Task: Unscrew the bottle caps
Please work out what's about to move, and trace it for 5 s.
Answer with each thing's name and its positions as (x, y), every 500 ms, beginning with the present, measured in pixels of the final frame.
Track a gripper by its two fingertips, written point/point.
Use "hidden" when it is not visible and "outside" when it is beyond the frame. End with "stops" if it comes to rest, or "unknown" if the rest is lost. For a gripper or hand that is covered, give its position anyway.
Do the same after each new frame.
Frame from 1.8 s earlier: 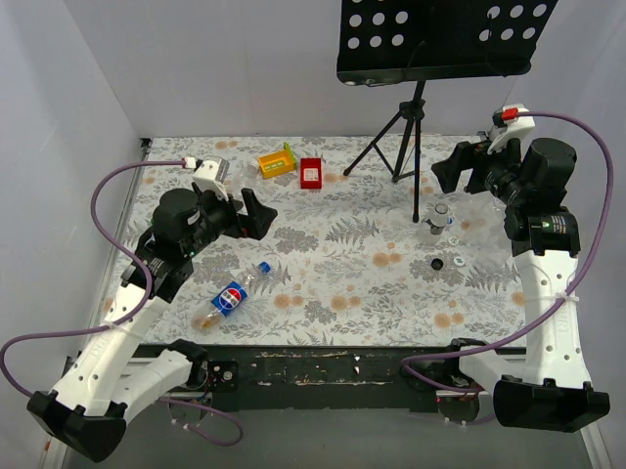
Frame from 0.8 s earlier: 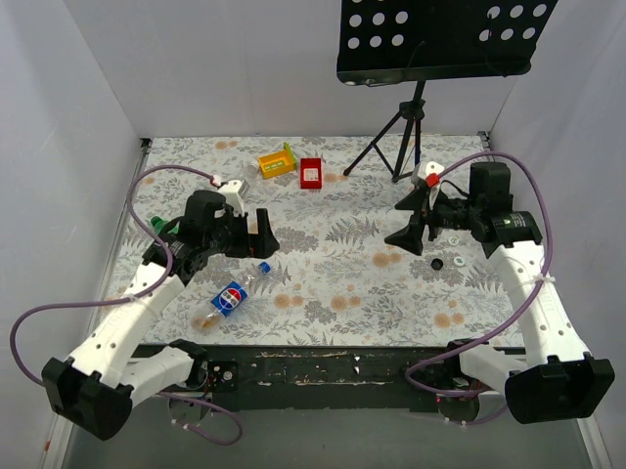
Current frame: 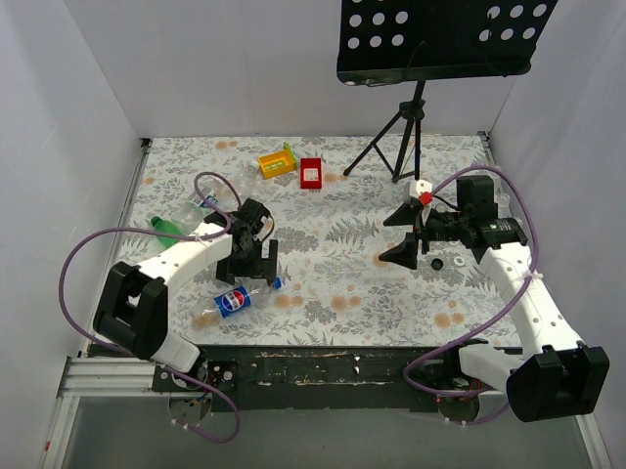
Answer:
clear Pepsi bottle: (234, 301) (235, 316) (238, 324) (274, 309) (308, 299) (323, 299) (325, 299) (328, 293) (330, 288) (329, 285) (325, 285)
blue bottle cap: (277, 283) hidden hidden (335, 268) (344, 268) (355, 266) (357, 265) (363, 262) (369, 258) (372, 255) (368, 259)
robot's left gripper: (234, 283)/(269, 283) (237, 298)/(272, 303) (236, 309)/(268, 316) (272, 292)/(289, 298) (333, 283)/(342, 294) (343, 287)/(350, 298) (345, 287)/(353, 297) (333, 266)/(350, 289) (330, 274)/(342, 303) (334, 277)/(344, 300) (334, 284)/(339, 296)
robot's right gripper: (378, 255)/(383, 224) (379, 259)/(383, 226) (379, 260)/(383, 226) (379, 262)/(382, 229) (371, 271)/(373, 247) (355, 277)/(355, 260) (352, 268)/(353, 264) (359, 269)/(359, 262) (367, 260)/(367, 255) stops

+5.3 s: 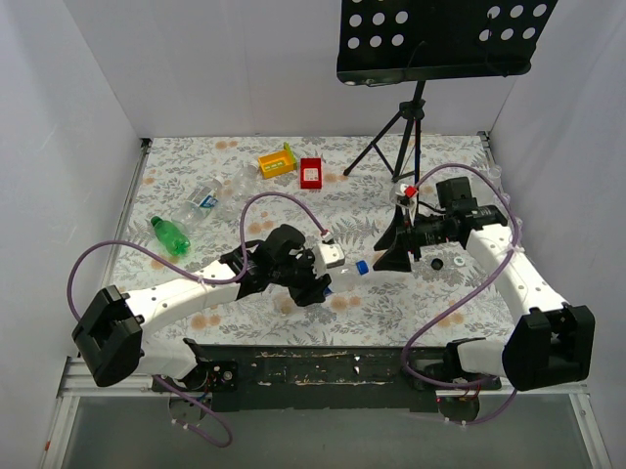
robot's right gripper: (372, 266)/(373, 248) (361, 278)/(362, 263) (359, 272)/(360, 258) (360, 271)/(359, 265) (356, 275)/(352, 265) (361, 273)/(356, 240) (365, 261)/(368, 233) (365, 259)/(371, 243) (362, 258)/(368, 247) (361, 259)/(366, 250) (362, 260)/(367, 252)

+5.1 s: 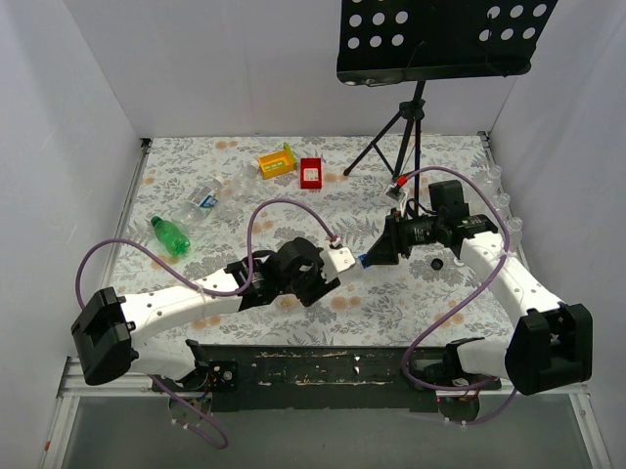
robot's left gripper: (319, 278)/(326, 291) (320, 279)/(327, 292) (319, 288)/(323, 299) (321, 292)/(323, 302) (316, 286)/(320, 297) (317, 282)/(323, 293) (319, 282)/(325, 293) (319, 278)/(326, 289) (319, 279)/(326, 290) (321, 294)/(324, 304) (321, 293)/(324, 302)
robot's right gripper: (362, 260)/(367, 253) (364, 260)/(365, 256) (360, 264)/(357, 254) (361, 267)/(358, 254) (363, 250)/(367, 227) (364, 245)/(375, 235) (362, 249)/(372, 243) (359, 254)/(365, 251) (359, 255)/(362, 253) (358, 263)/(357, 255) (359, 266)/(357, 242)

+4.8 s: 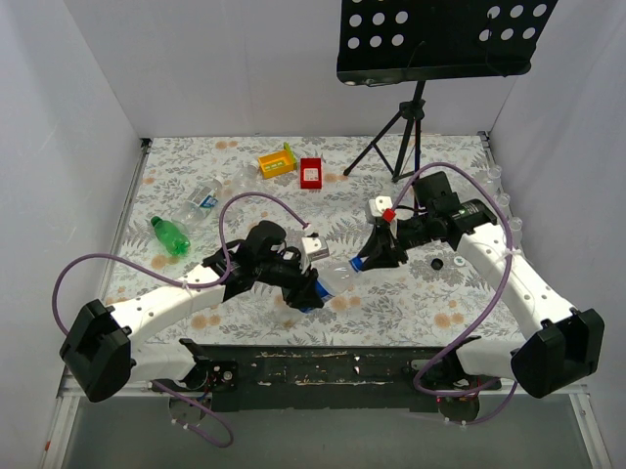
clear Pepsi bottle: (316, 290) (317, 288) (318, 283) (318, 280) (317, 279) (317, 283) (316, 288) (316, 287) (312, 280) (311, 272) (316, 273)
blue bottle cap: (357, 264) (358, 261) (360, 259) (361, 255) (359, 252) (359, 256) (357, 257) (357, 255) (352, 249) (353, 245) (360, 248)
robot's left gripper: (321, 296)/(324, 305) (320, 291)/(323, 300) (321, 285)/(326, 296) (320, 280)/(326, 290) (319, 278)/(325, 288) (320, 282)/(326, 293) (324, 295)/(327, 303) (323, 290)/(326, 299) (316, 281)/(320, 291) (313, 272)/(319, 282) (318, 270)/(324, 280)
robot's right gripper: (359, 265)/(358, 257) (357, 253)/(358, 226) (360, 251)/(366, 235) (356, 252)/(361, 245) (356, 252)/(360, 247) (358, 255)/(359, 251) (359, 260)/(357, 252) (358, 259)/(355, 241) (361, 240)/(363, 215) (360, 239)/(366, 227) (354, 245)/(359, 237)

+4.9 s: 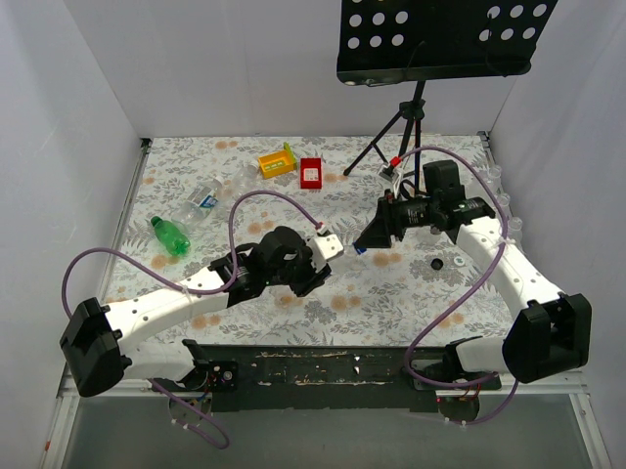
clear Pepsi bottle: (316, 273) (315, 273) (313, 289) (311, 292) (312, 285) (315, 278) (318, 275) (318, 274) (317, 276) (314, 286) (314, 292)
blue bottle cap: (360, 248) (358, 247) (353, 259) (351, 260) (353, 259) (357, 253) (361, 250) (359, 248) (359, 250) (356, 257) (355, 261)
robot's left gripper: (318, 271)/(324, 281) (318, 270)/(324, 280) (320, 293)/(322, 302) (319, 296)/(321, 304) (316, 288)/(319, 298) (318, 275)/(323, 286) (320, 271)/(326, 281) (319, 270)/(325, 280) (318, 272)/(324, 282) (320, 290)/(323, 299) (323, 298)/(324, 306)
robot's right gripper: (354, 244)/(360, 235) (355, 246)/(357, 242) (351, 264)/(348, 254) (351, 267)/(347, 257) (352, 252)/(349, 226) (361, 252)/(366, 232) (355, 245)/(364, 236) (355, 244)/(361, 239) (355, 248)/(358, 244) (354, 261)/(351, 250) (357, 266)/(353, 255)

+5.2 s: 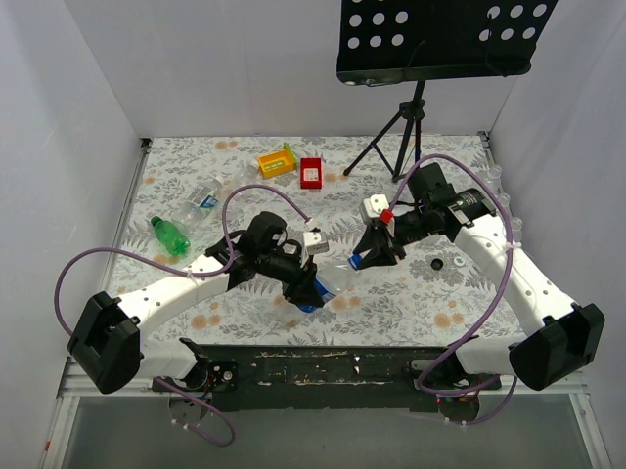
clear Pepsi bottle: (314, 292) (310, 287) (314, 281) (316, 279) (316, 281) (315, 286) (314, 290) (313, 291) (313, 290) (311, 288) (306, 286)
blue bottle cap: (356, 261) (349, 260) (355, 260) (358, 257) (359, 257) (357, 259) (355, 261) (354, 260) (362, 279) (386, 337) (387, 360)
robot's left gripper: (322, 296)/(324, 304) (312, 291)/(315, 300) (315, 284)/(320, 294) (321, 281)/(326, 291) (319, 277)/(324, 287) (319, 275)/(325, 284) (323, 290)/(327, 300) (322, 299)/(324, 308) (320, 293)/(323, 301) (317, 289)/(321, 299) (310, 284)/(315, 293)
robot's right gripper: (356, 264)/(353, 254) (366, 246)/(366, 220) (370, 247)/(374, 228) (359, 250)/(366, 240) (356, 252)/(362, 244) (356, 252)/(358, 249) (355, 262)/(354, 254) (354, 267)/(350, 257) (352, 257)/(349, 233) (367, 243)/(370, 218) (376, 265)/(377, 239)

